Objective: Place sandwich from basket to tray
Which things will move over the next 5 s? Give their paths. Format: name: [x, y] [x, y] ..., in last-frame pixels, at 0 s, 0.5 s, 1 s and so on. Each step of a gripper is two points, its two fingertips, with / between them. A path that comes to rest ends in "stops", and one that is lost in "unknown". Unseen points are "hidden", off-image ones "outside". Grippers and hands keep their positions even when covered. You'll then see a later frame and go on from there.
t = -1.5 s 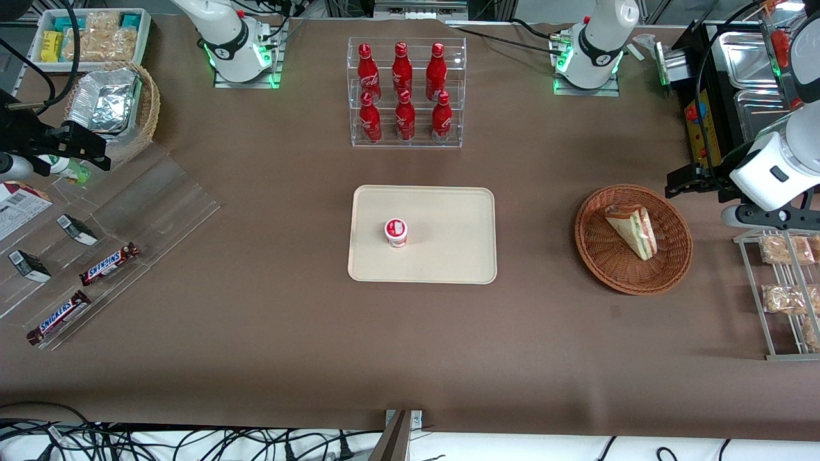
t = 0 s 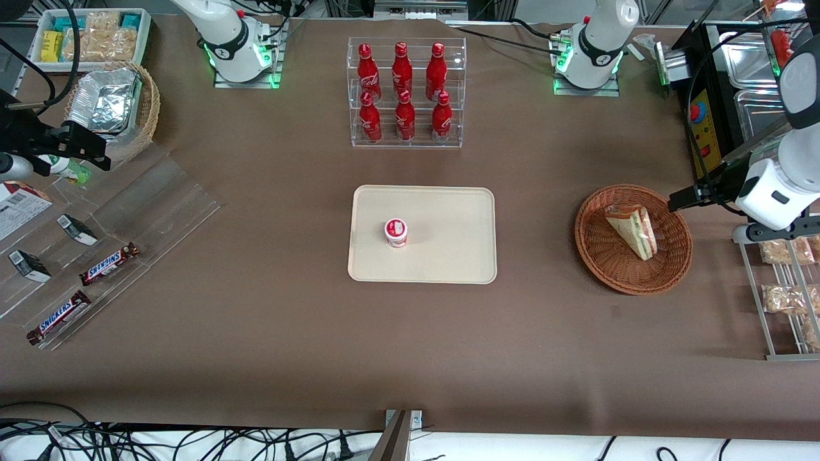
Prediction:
gripper: [671, 208]/[715, 201] [660, 223]/[695, 208] [657, 231]/[683, 211] [647, 232]/[670, 210] [634, 234]/[657, 213] [630, 235]/[654, 215] [624, 235]/[647, 214] [622, 230]/[648, 209] [628, 227]/[644, 215] stops

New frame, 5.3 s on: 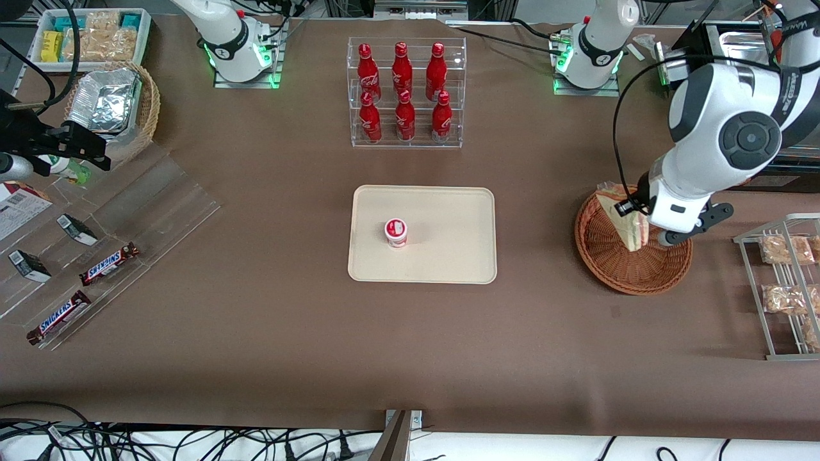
wrapped triangular sandwich: [625, 219] [567, 208] [509, 197] [466, 206] [458, 225] [457, 233] stops
gripper: [621, 210]/[636, 202] [579, 193]/[595, 188] [502, 170]/[519, 167] [454, 178]/[470, 176] [450, 201]/[465, 199] [448, 210]/[461, 208] [449, 218]/[462, 216] [446, 220]/[458, 218] [446, 220]/[458, 218] [446, 221]/[458, 218] [437, 220]/[463, 214]

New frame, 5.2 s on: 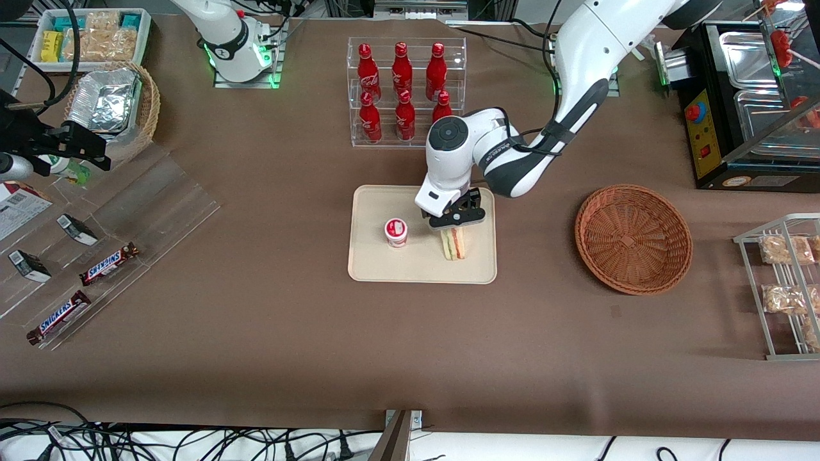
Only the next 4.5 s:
gripper: [436, 219]/[465, 214] [430, 223]/[464, 216] [429, 215]/[463, 208] [442, 200]/[480, 192] [473, 203]/[515, 190] [529, 212]/[575, 199] [584, 216]/[631, 204] [637, 222]/[687, 216] [646, 215]/[696, 213] [677, 178]/[732, 179]

